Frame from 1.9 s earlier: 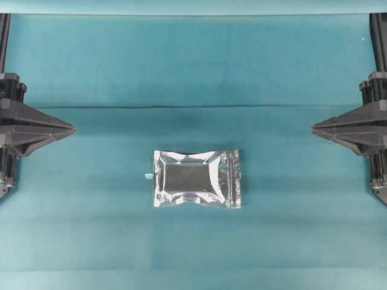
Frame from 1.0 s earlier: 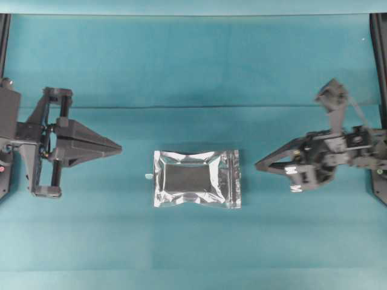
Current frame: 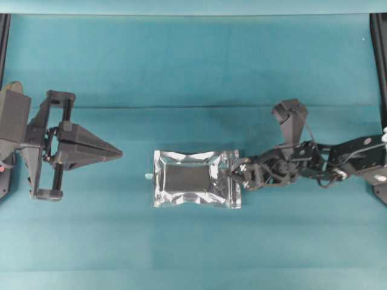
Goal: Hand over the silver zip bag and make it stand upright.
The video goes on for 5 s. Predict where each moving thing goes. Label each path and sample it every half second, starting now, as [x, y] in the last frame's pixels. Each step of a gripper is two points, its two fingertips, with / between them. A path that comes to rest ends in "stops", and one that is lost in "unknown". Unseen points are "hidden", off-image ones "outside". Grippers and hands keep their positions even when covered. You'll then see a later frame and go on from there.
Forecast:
silver zip bag: [197, 179] [197, 179] [196, 180] [195, 181] [194, 183] [199, 175] [204, 164] [208, 156] [202, 159] [199, 163] [197, 166]
left gripper: [122, 152]/[122, 155] [123, 153]/[123, 156] [123, 152]/[123, 155] [123, 151]/[123, 154] [123, 151]/[123, 153] [122, 150]/[122, 153] [119, 150]/[119, 152] [117, 150]/[117, 152] [116, 151]/[116, 154] [116, 149]/[116, 154] [121, 131]/[120, 164]
right gripper: [229, 173]/[226, 173] [220, 175]/[218, 174] [216, 173]/[214, 173] [214, 170]/[214, 171] [212, 166]/[213, 168] [212, 161]/[212, 164] [212, 155]/[212, 158] [211, 151]/[211, 154] [204, 154]/[204, 157] [202, 158]/[202, 161] [198, 161]/[198, 164]

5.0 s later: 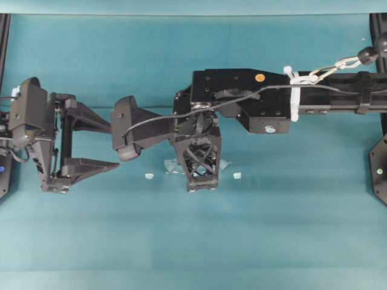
left gripper: [121, 130]/[120, 164] [145, 138]/[145, 174] [177, 153]/[177, 182] [200, 158]/[200, 183] [201, 161]/[201, 176] stops
right gripper: [198, 161]/[198, 164] [197, 161]/[197, 164] [197, 161]/[197, 164] [197, 161]/[197, 164] [197, 160]/[197, 163] [196, 158]/[196, 163] [199, 155]/[198, 166] [215, 148]/[214, 169] [231, 141]/[229, 173] [244, 134]/[243, 174] [258, 135]/[258, 174]

